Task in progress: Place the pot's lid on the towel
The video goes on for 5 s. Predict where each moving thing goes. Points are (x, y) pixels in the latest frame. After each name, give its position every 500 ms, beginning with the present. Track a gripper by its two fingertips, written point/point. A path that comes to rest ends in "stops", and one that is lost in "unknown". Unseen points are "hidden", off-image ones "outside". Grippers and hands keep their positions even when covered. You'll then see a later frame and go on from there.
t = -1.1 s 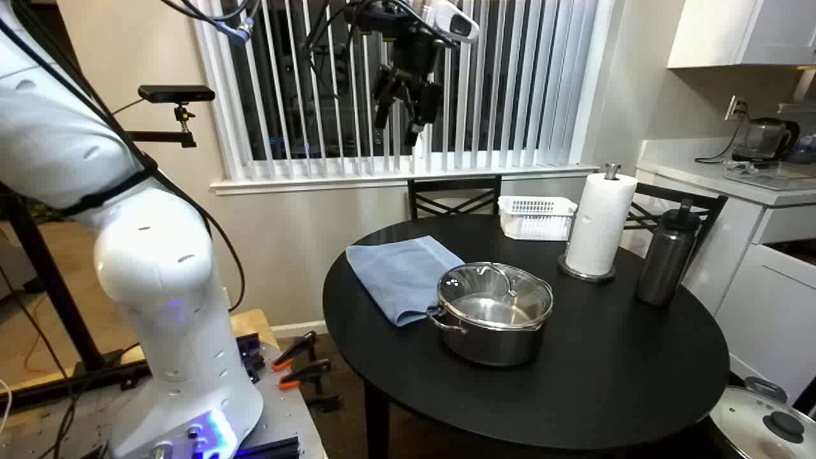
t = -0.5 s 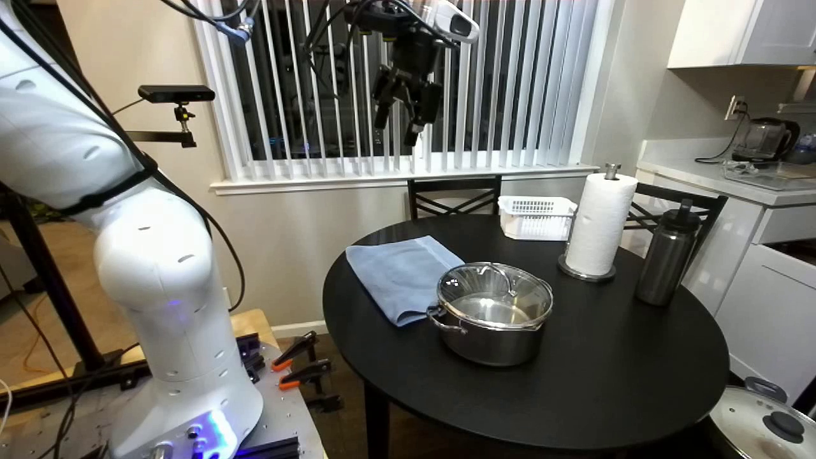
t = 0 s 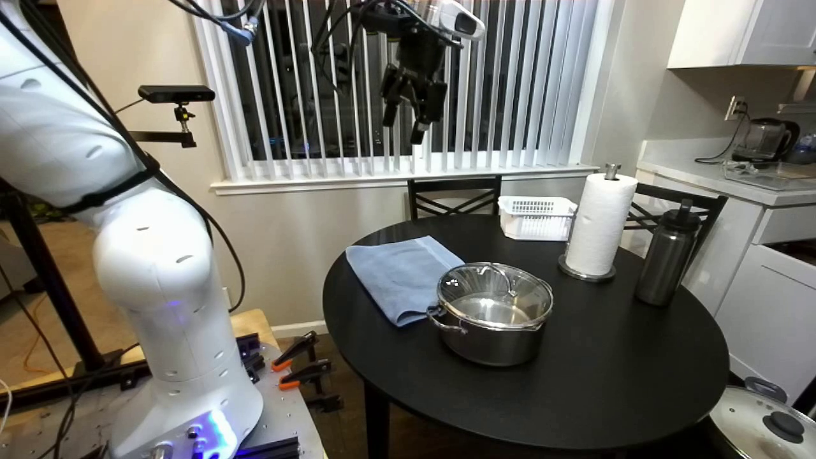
gripper: (416, 144)/(391, 128) (483, 163)/(470, 144) (499, 191)/(499, 171) (499, 190)/(499, 171) (490, 200)/(503, 183) (480, 224)/(504, 211) (483, 266)/(510, 254) (484, 273)/(511, 261) (488, 279)/(514, 267) (484, 280)/(502, 272) (487, 275)/(494, 272)

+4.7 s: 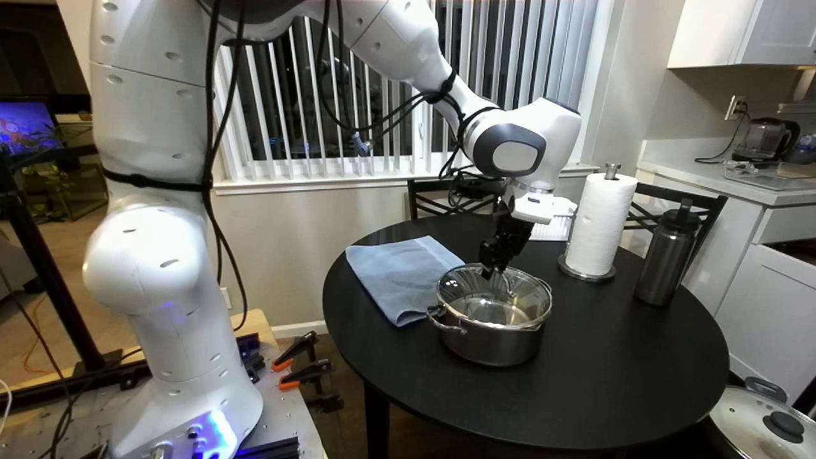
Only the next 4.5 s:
glass pot lid: (495, 293) (489, 293) (480, 270) (465, 245) (437, 228) (441, 246) (433, 252) (425, 255) (423, 263) (422, 266)
gripper: (485, 278)/(498, 273) (487, 274)/(492, 272) (485, 265)/(489, 263) (463, 225)/(466, 222) (431, 205)/(432, 204) (447, 235)/(446, 233) (428, 234)/(426, 231) (427, 235)/(424, 232) (426, 230)/(422, 227) (433, 226)/(422, 215)

